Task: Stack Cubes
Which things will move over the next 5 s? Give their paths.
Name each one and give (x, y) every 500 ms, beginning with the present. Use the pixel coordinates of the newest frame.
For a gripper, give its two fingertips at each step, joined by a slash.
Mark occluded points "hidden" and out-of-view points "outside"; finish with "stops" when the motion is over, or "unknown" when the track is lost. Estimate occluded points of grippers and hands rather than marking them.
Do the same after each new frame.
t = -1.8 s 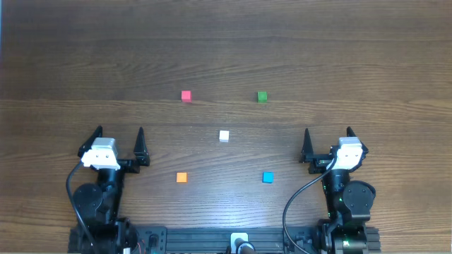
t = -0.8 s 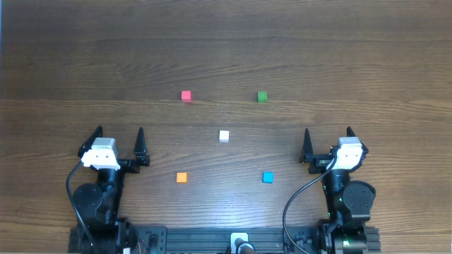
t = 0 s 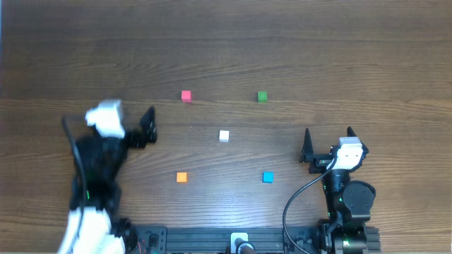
robot's left gripper: (120, 107)/(153, 108) (171, 80)/(201, 80) (172, 94)/(200, 95) (177, 96)/(194, 96) (181, 98)/(191, 98) (186, 102)/(193, 102) (228, 123)/(236, 124) (221, 134)/(229, 133) stops

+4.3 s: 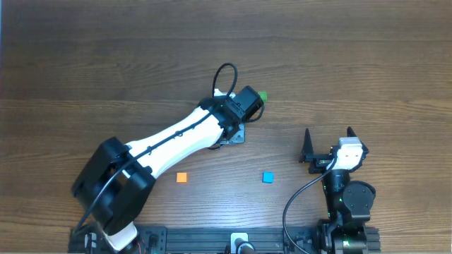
robot's left gripper: (221, 134)/(228, 134) (220, 133)/(228, 133) (221, 133)/(229, 133) (221, 134)/(228, 133) (211, 134)/(239, 133) (198, 114)/(232, 109) (164, 166)/(197, 160) (166, 183)/(196, 176) (172, 182)/(195, 178) (175, 180)/(191, 178) (177, 179)/(186, 177)

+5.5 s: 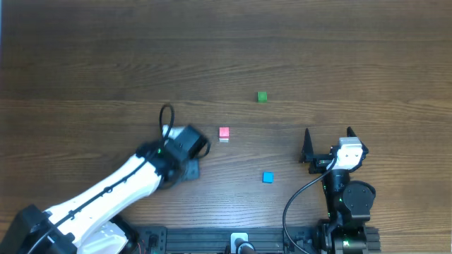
robot's left gripper: (179, 171)/(187, 170) (210, 125)/(218, 124) (217, 127)/(225, 126) (221, 129)/(229, 129) (222, 130)/(230, 130) (222, 131)/(229, 130) (220, 131)/(230, 131) (212, 126)/(244, 125) (189, 82)/(226, 74) (123, 45)/(163, 40) (103, 111)/(141, 112)

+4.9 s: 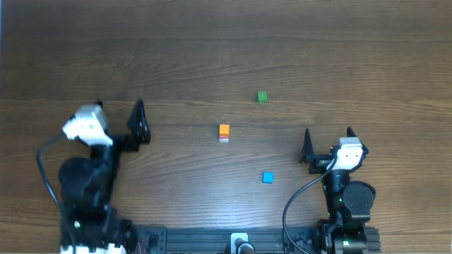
robot's left gripper: (102, 102)/(140, 102) (107, 127)/(143, 126) stops
robot's right gripper: (308, 130)/(347, 129) (308, 130)/(347, 129) (308, 130)/(347, 129) (312, 126)/(352, 125) (323, 112)/(372, 106) (283, 50)/(324, 43) (240, 83)/(273, 81) (243, 97)/(274, 98) (250, 94)/(280, 95) (252, 97)/(277, 96) (254, 99)/(270, 98)

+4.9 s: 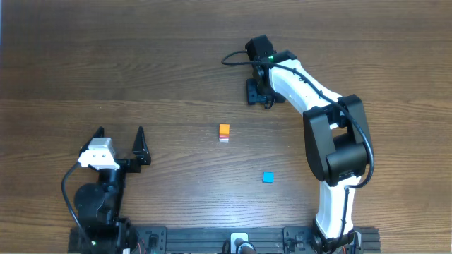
robot's right gripper: (253, 99)/(271, 98) (257, 98)/(267, 98) (260, 97)/(263, 97) (240, 91)/(243, 90) (215, 120)/(218, 120) (219, 129)/(223, 129) (220, 128)/(224, 127) (221, 128)/(225, 127) (221, 127)/(225, 127) (221, 127)/(225, 127) (208, 128)/(240, 127)

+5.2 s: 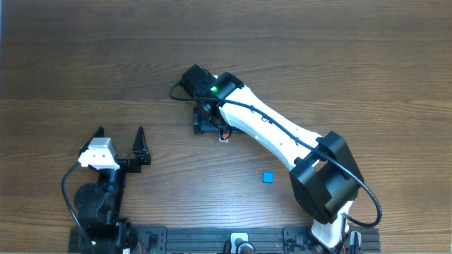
robot's right gripper: (206, 126)/(240, 126) (219, 131)/(259, 124) (249, 174)/(283, 172) (250, 179)/(281, 180) (251, 176)/(277, 178) (259, 176)/(270, 177) (261, 176)/(268, 177) (263, 170)/(269, 170) (231, 118)/(237, 118) (222, 120)/(228, 119) (219, 123)/(225, 122)

